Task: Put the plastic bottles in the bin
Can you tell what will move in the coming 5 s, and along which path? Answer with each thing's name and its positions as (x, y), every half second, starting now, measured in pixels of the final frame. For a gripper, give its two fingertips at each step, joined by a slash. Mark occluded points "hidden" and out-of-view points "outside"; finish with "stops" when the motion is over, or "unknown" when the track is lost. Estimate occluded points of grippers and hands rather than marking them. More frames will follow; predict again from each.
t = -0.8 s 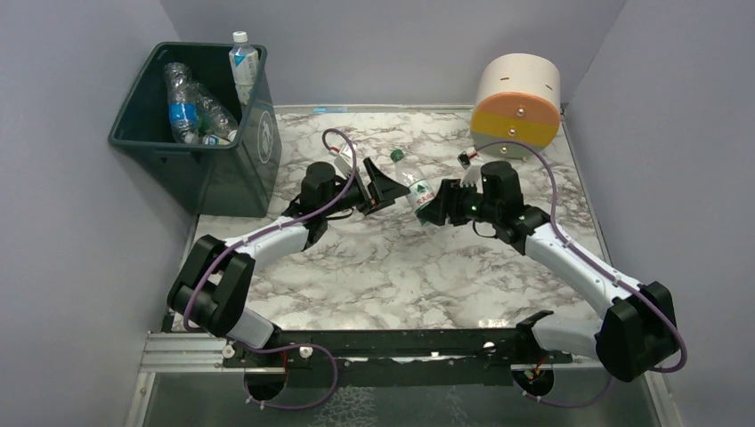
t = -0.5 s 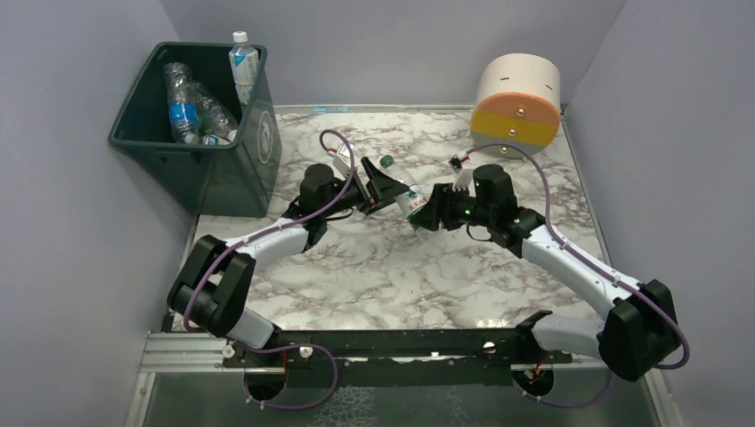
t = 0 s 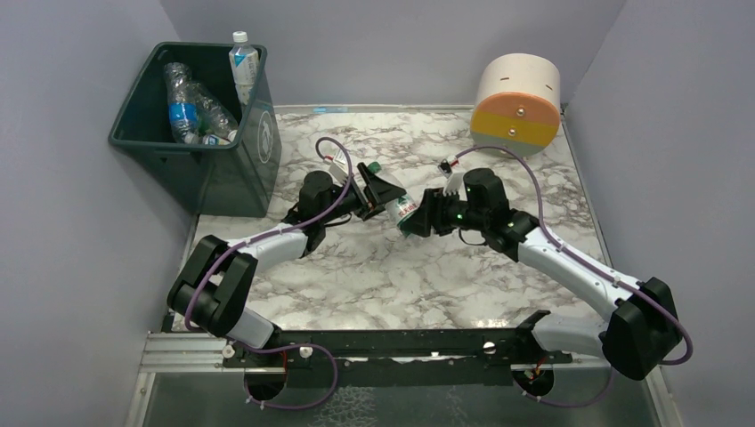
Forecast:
clear plastic bottle with green label: (394, 202) (392, 199) (389, 185) (359, 134) (270, 60) (208, 57) (204, 82) (199, 107) (198, 129) (203, 133) (203, 133)
left gripper: (406, 192)/(387, 186) (402, 191)/(385, 186) (397, 173)/(379, 173) (367, 120)/(348, 126) (274, 44)/(257, 57) (212, 37)/(198, 53) (232, 60)/(218, 66) (253, 83)/(238, 79) (281, 105)/(263, 90) (328, 168)/(310, 144) (318, 179)/(278, 175)
right gripper: (400, 226)/(418, 211) (395, 225)/(413, 210) (404, 222)/(426, 208) (412, 222)/(436, 210) (416, 232)/(440, 221) (417, 239)/(441, 226) (418, 235)/(443, 222) (420, 231)/(444, 219) (426, 224)/(448, 222) (454, 219)/(463, 242) (469, 215)/(469, 243)

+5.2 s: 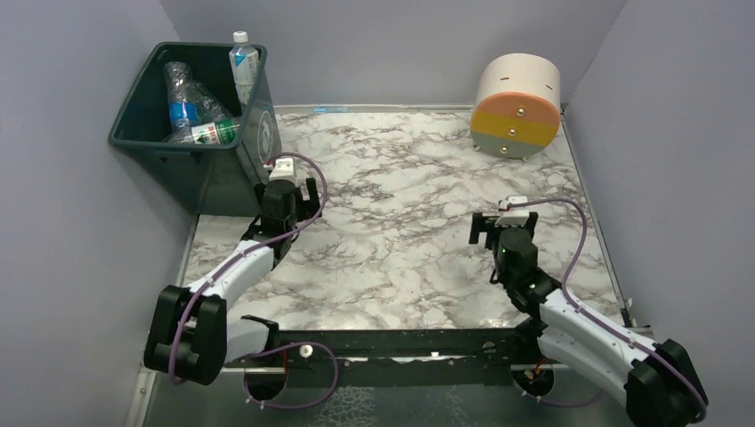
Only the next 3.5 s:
left gripper: (311, 178)/(261, 184) (314, 182)/(264, 185) (309, 183)/(260, 188) (301, 187)/(251, 192) stops
right gripper: (474, 213)/(471, 242) (487, 201)/(479, 228) (493, 197)/(483, 224) (483, 212)/(480, 235) (477, 212)/(476, 236) (472, 219)/(474, 244) (470, 213)/(472, 237) (468, 197)/(471, 221)

